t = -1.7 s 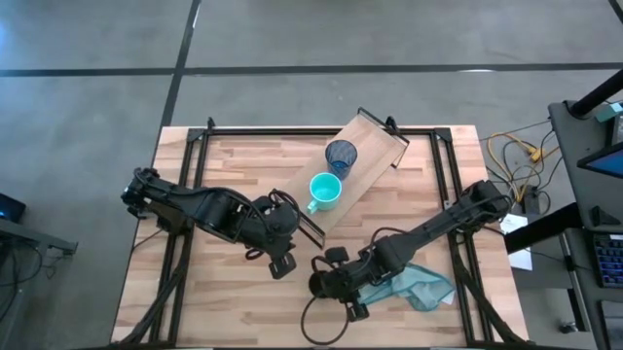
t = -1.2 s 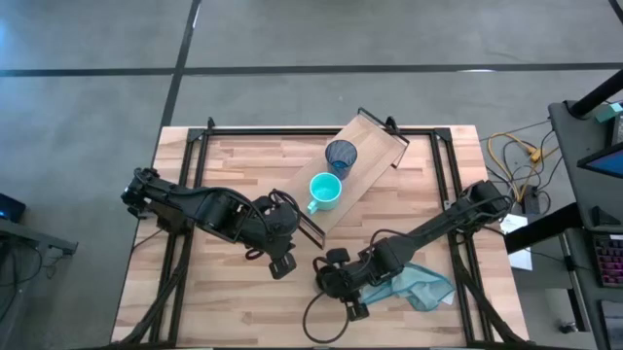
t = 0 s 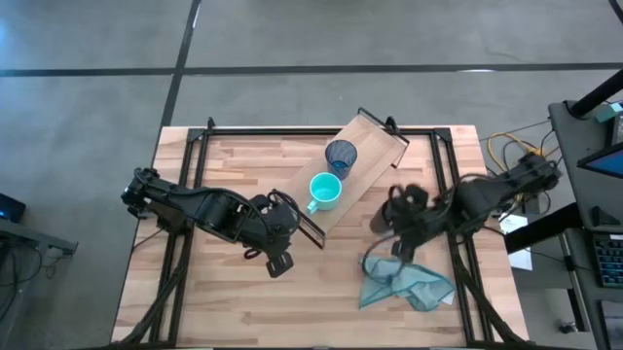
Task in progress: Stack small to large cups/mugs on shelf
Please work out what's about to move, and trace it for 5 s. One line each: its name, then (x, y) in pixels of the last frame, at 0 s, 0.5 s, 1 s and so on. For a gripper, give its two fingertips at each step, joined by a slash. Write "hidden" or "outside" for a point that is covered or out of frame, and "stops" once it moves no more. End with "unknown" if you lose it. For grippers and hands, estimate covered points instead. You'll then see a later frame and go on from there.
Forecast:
black cup: (384, 219) (381, 194) (378, 169) (376, 144) (373, 144) stops
robot's left gripper: (288, 237)/(290, 243) (289, 231)/(291, 237) (286, 227)/(288, 232) (285, 226)/(288, 232) (285, 226)/(287, 232) (285, 226)/(287, 232) (285, 225)/(288, 231) (285, 225)/(288, 231) (285, 225)/(288, 231) (285, 225)/(288, 230) (288, 207)/(291, 212)
robot's right gripper: (385, 227)/(385, 227) (389, 175)/(389, 175) (374, 153)/(374, 153) (377, 145)/(377, 145) (368, 152)/(368, 152) (374, 153)/(374, 153) (374, 154)/(374, 153) (374, 149)/(376, 144) (368, 141)/(370, 136) (372, 143)/(372, 143) (347, 154)/(347, 154)

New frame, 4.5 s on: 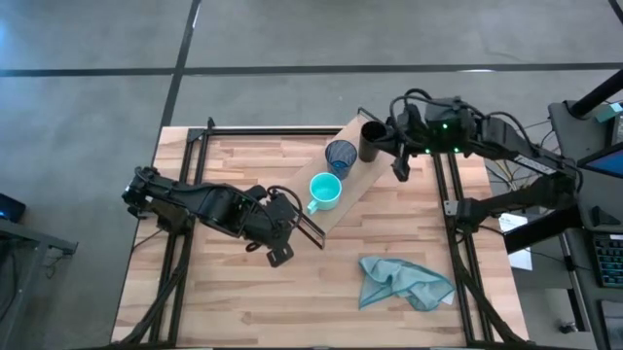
robot's left gripper: (285, 225)/(288, 230) (288, 207)/(291, 212) (294, 153)/(294, 153) (317, 159)/(317, 159) (328, 160)/(328, 160) (330, 160)/(330, 160) (315, 153)/(315, 153) (309, 162)/(309, 162) (310, 168)/(310, 168) (309, 171)/(309, 171) (306, 176)/(306, 176)
robot's right gripper: (372, 143)/(372, 143) (347, 154)/(347, 154) (349, 154)/(349, 154) (354, 158)/(354, 158) (354, 158)/(354, 158) (354, 158)/(354, 158) (362, 178)/(362, 178) (351, 206)/(351, 206) (340, 208)/(340, 208) (332, 208)/(332, 208) (328, 202)/(328, 202)

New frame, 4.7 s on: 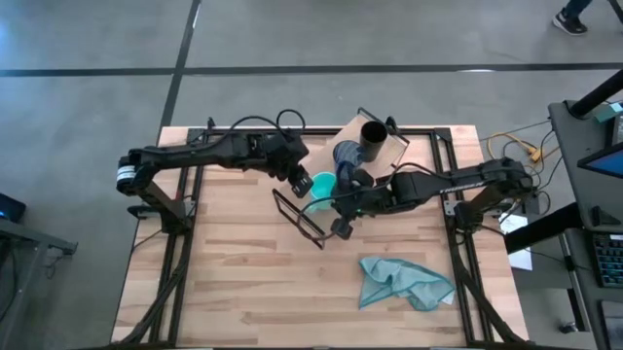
robot's left gripper: (307, 173)/(307, 173) (305, 175)/(305, 175) (296, 163)/(296, 163) (273, 171)/(273, 171) (262, 173)/(262, 173) (260, 181)/(260, 181) (259, 187)/(259, 187) (256, 192)/(256, 192) (247, 195)/(247, 195) (233, 192)/(233, 192) (239, 200)/(239, 200)
robot's right gripper: (332, 204)/(332, 204) (328, 205)/(328, 205) (345, 211)/(345, 211) (374, 195)/(374, 195) (365, 188)/(365, 188) (376, 171)/(376, 171) (376, 173)/(376, 173) (385, 187)/(385, 187) (394, 195)/(394, 195) (406, 197)/(406, 197) (402, 202)/(402, 202)

